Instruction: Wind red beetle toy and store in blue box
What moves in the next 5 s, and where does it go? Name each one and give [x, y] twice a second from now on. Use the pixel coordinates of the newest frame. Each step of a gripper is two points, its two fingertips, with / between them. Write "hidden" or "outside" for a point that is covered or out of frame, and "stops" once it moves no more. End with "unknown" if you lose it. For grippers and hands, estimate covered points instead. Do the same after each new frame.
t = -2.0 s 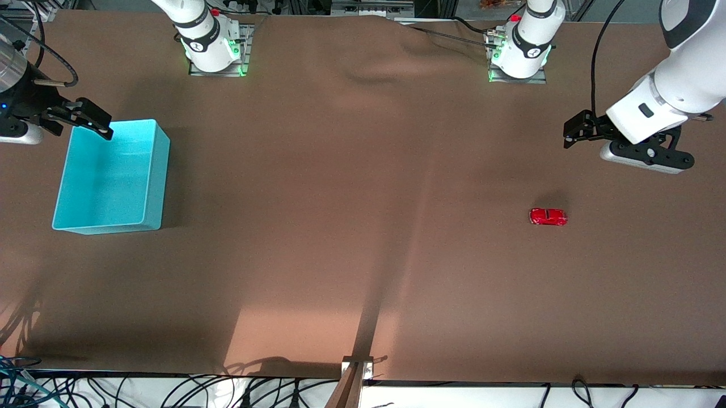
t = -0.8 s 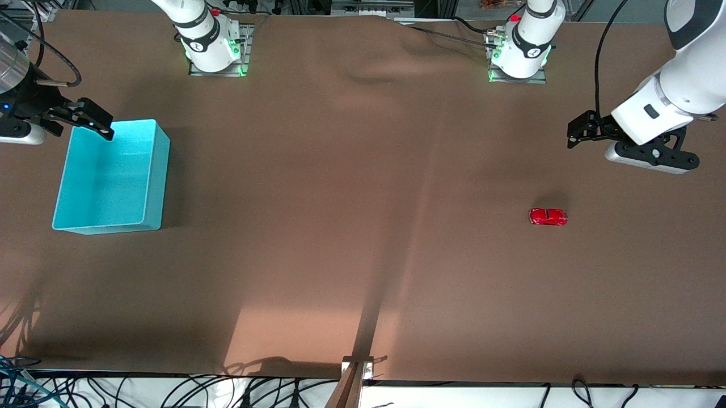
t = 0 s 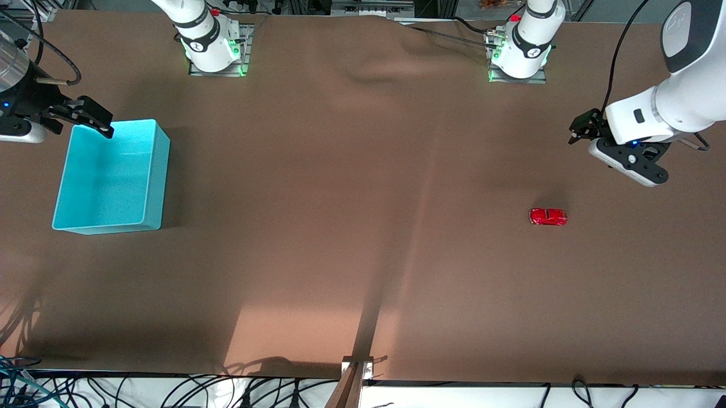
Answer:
red beetle toy car: [549, 216] [549, 216] [549, 216] [549, 216] [549, 216] [549, 216] [549, 216] [562, 219] [581, 221] [598, 222] [607, 222]
right gripper: [569, 144]/[572, 127] [585, 189]/[560, 158] [583, 208]/[564, 185] [567, 225]/[552, 201] [558, 231]/[548, 206] [554, 227]/[549, 209] [554, 226]/[549, 210] [568, 228]/[564, 212] [589, 230]/[584, 214] [607, 231]/[601, 215] [615, 232]/[610, 215]

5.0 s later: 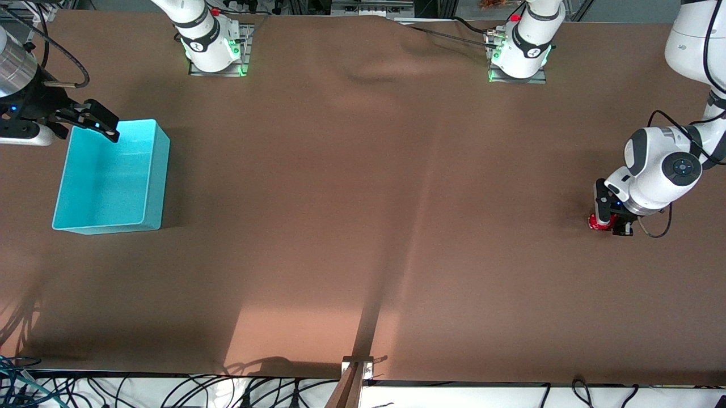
red beetle toy car: [607, 222] [607, 222] [582, 220] [486, 207] [343, 189] [218, 173] [192, 170] stops
left gripper: [117, 141]/[118, 121] [117, 141]/[118, 121] [117, 141]/[118, 121] [117, 141]/[118, 121] [117, 141]/[118, 122] [118, 142]/[119, 122] [121, 149]/[121, 131] [113, 160]/[128, 142] [135, 181]/[149, 152] [159, 196]/[171, 164] [185, 187]/[194, 163]
right gripper: [615, 232]/[610, 215] [616, 232]/[610, 215] [612, 240]/[606, 213] [609, 245]/[602, 214] [620, 246]/[610, 215] [646, 242]/[626, 211] [655, 232]/[623, 203] [652, 210]/[612, 190] [616, 166]/[604, 148] [593, 140]/[596, 120] [581, 145]/[583, 125]

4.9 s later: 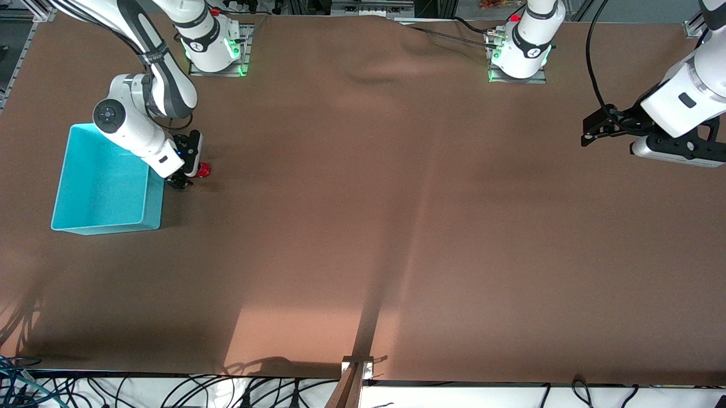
red beetle toy car: [192, 170] [191, 172] [189, 172] [161, 161] [125, 147] [86, 136] [79, 139] [100, 148] [113, 150] [123, 153] [129, 157]
left gripper: [185, 188]/[194, 162] [187, 180]/[192, 165] [183, 180]/[188, 165] [159, 170]/[161, 153] [122, 156]/[125, 138] [83, 145]/[85, 126] [77, 148]/[79, 130] [98, 156]/[99, 140] [110, 158]/[112, 143] [120, 161]/[123, 146] [124, 168]/[125, 143]
right gripper: [582, 145]/[584, 125] [576, 146]/[576, 126] [580, 148]/[580, 127] [580, 145]/[580, 124] [584, 145]/[585, 123] [590, 146]/[591, 124] stops

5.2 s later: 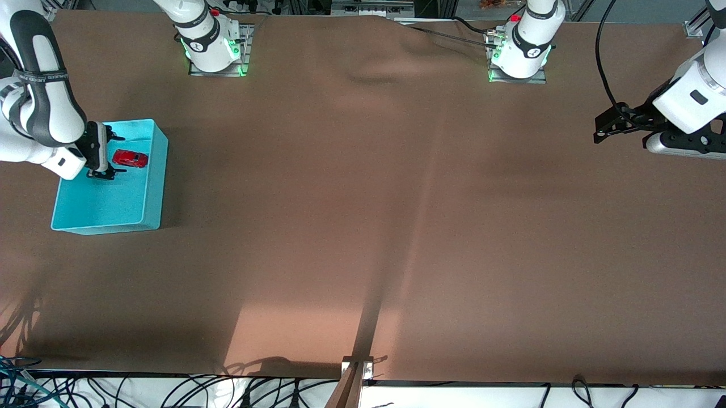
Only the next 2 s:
left gripper: [126, 171]/[125, 139] [89, 177]/[94, 138] [63, 164]/[86, 134] [72, 138]/[100, 128] [100, 122]/[117, 122]

